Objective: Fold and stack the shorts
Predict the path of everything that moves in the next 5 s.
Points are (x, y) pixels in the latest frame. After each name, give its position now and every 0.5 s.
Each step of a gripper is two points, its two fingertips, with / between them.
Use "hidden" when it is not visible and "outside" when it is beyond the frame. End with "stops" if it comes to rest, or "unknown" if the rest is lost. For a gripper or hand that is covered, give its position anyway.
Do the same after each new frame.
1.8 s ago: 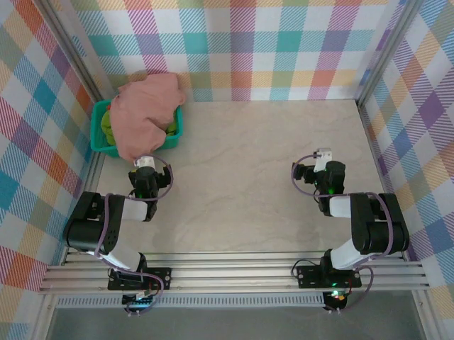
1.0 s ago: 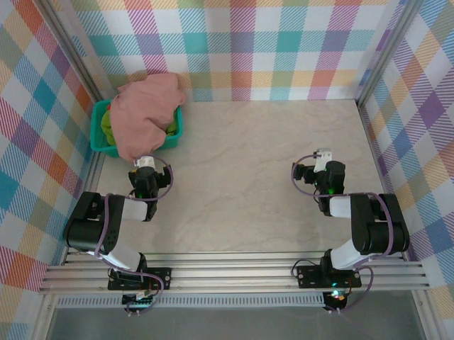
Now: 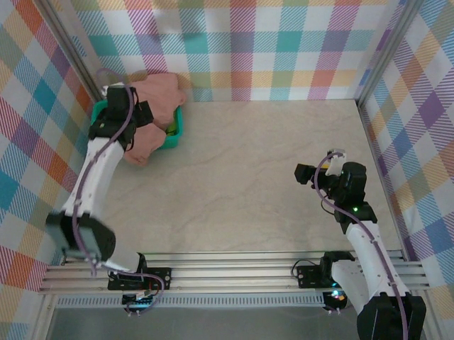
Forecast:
pink drawstring shorts: (143, 113) (144, 114) (145, 112) (152, 103) (178, 105) (226, 156) (230, 156) stops
robot's left gripper: (115, 117)/(140, 110) (136, 123)/(152, 119) (144, 122)/(146, 121) (135, 91)/(136, 91) (184, 77)/(184, 76) (208, 115)/(234, 112) (172, 168)/(194, 160) (177, 174)/(194, 166) (186, 166)/(198, 161) (195, 165)/(197, 164) (191, 145)/(191, 145)
robot's right gripper: (299, 165)/(321, 166) (296, 166)/(317, 168) (296, 167)/(318, 168) (296, 167)/(317, 168) (296, 166)/(317, 167) (293, 163)/(313, 165) (258, 194)/(276, 188) (262, 202)/(281, 197) (264, 205)/(282, 203) (264, 205)/(278, 204) (275, 191)/(276, 191)

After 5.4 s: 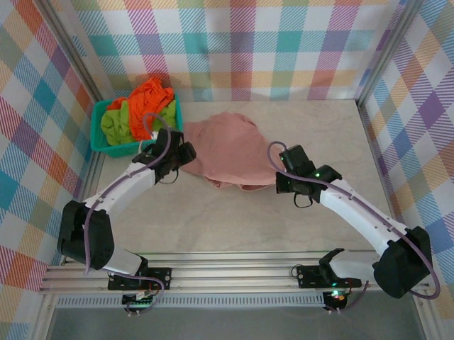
pink drawstring shorts: (228, 154) (230, 154) (230, 154) (230, 154) (230, 150) (225, 142) (221, 134) (243, 155) (257, 167) stops
robot's left gripper: (176, 157)/(189, 151) (179, 174)/(190, 168) (185, 170)/(193, 166) (188, 164)/(188, 164) (178, 122)/(178, 122) (148, 73)/(148, 73) (114, 34)/(114, 34) (189, 75)/(189, 75) (203, 76)/(219, 70) (198, 108)/(221, 100) (244, 184)/(266, 183)
robot's right gripper: (284, 180)/(284, 180) (288, 180)/(288, 180) (287, 181)/(287, 181) (287, 182)/(287, 182) (294, 167)/(294, 167) (301, 146)/(302, 146) (304, 125)/(305, 125) (313, 131)/(314, 131) (313, 116)/(328, 119) (293, 121)/(310, 128) (283, 130)/(298, 138)

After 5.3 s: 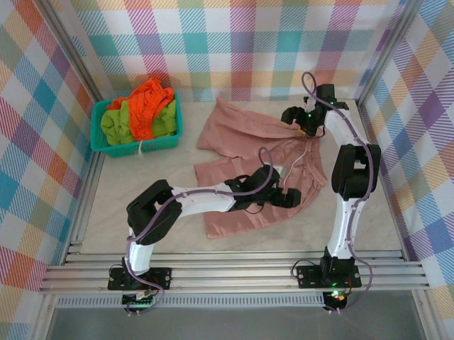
pink drawstring shorts: (257, 167) (252, 167) (249, 169) (246, 171) (245, 172) (244, 172) (243, 172) (241, 174) stops
robot's left gripper: (276, 194)/(298, 197) (261, 213)/(282, 218) (244, 217)/(266, 222) (247, 205)/(270, 210) (242, 142)/(265, 140) (240, 123)/(260, 119) (219, 129)/(237, 122) (213, 128)/(232, 120) (208, 127)/(226, 119) (211, 113)/(230, 103) (201, 161)/(222, 154)
robot's right gripper: (284, 121)/(299, 129) (286, 118)/(300, 126) (290, 122)/(304, 131) (300, 109)/(315, 119) (291, 169)/(304, 176) (293, 185)/(305, 190) (295, 191)/(299, 192) (302, 196)/(302, 196) (306, 201)/(309, 202) (296, 149)/(311, 158) (287, 138)/(300, 147)

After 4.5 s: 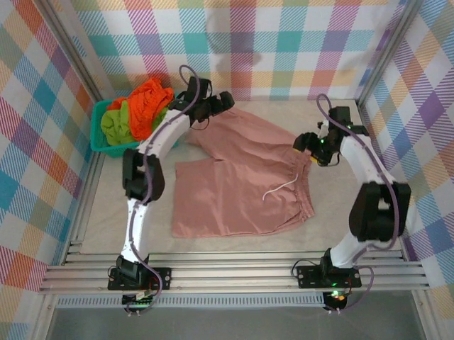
pink drawstring shorts: (238, 176) (239, 175) (248, 170) (250, 167) (250, 167) (250, 167) (250, 167) (250, 167) (249, 166) stops
robot's left gripper: (211, 113)/(230, 103) (201, 163)/(222, 155) (193, 198)/(214, 190) (184, 197)/(206, 188) (178, 236)/(192, 222) (186, 238)/(196, 226) (186, 239)/(194, 229) (191, 230)/(194, 227) (191, 216)/(191, 216) (189, 215)/(189, 215) (188, 215)/(188, 215)
robot's right gripper: (296, 149)/(310, 158) (287, 137)/(300, 147) (290, 134)/(303, 143) (287, 126)/(300, 136) (296, 112)/(311, 122) (296, 138)/(311, 147) (296, 147)/(311, 156) (295, 161)/(310, 170) (301, 183)/(314, 195) (311, 194)/(320, 204) (310, 195)/(318, 202)

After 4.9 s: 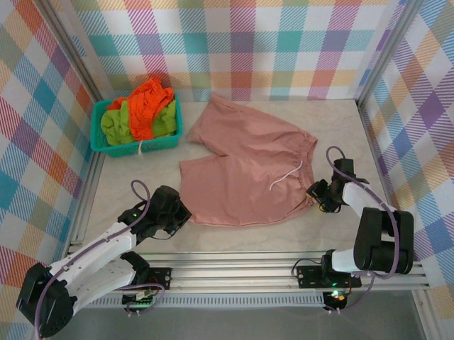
pink drawstring shorts: (248, 165) (247, 163) (245, 150) (233, 160) (236, 161) (242, 160) (249, 159) (250, 159) (247, 162) (240, 172) (236, 178)
robot's left gripper: (188, 215)/(188, 215) (187, 214)/(187, 214) (173, 181)/(173, 181) (157, 138)/(157, 138) (179, 128)/(179, 128) (192, 112)/(192, 112) (193, 109)/(210, 98) (204, 138)/(222, 124) (200, 173)/(217, 161) (185, 192)/(203, 178) (197, 139)/(215, 125)
robot's right gripper: (310, 194)/(318, 203) (314, 195)/(314, 196) (323, 172)/(323, 172) (329, 161)/(329, 162) (328, 167)/(329, 168) (324, 167)/(324, 167) (322, 144)/(335, 156) (299, 134)/(314, 150) (298, 146)/(312, 161) (287, 145)/(300, 161) (284, 136)/(295, 151)

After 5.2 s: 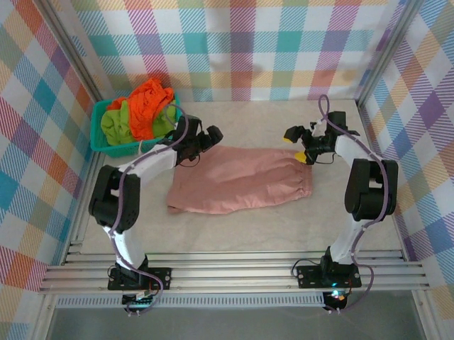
pink drawstring shorts: (236, 178) (237, 177) (238, 177) (238, 177) (238, 178) (240, 178) (240, 178) (240, 178) (240, 178) (239, 178) (245, 174)
robot's left gripper: (199, 149)/(217, 136) (194, 149)/(211, 137) (193, 145)/(210, 132) (204, 137)/(222, 126) (197, 164)/(215, 153) (196, 155)/(216, 144) (234, 158)/(253, 153) (233, 195)/(252, 191) (233, 193)/(252, 189) (221, 189)/(242, 184) (196, 179)/(217, 173)
robot's right gripper: (283, 139)/(294, 155) (282, 142)/(294, 158) (288, 141)/(298, 157) (290, 158)/(301, 174) (293, 171)/(302, 188) (298, 168)/(311, 184) (308, 169)/(325, 180) (302, 178)/(315, 187) (293, 179)/(303, 184) (300, 179)/(301, 179) (306, 161)/(307, 161)

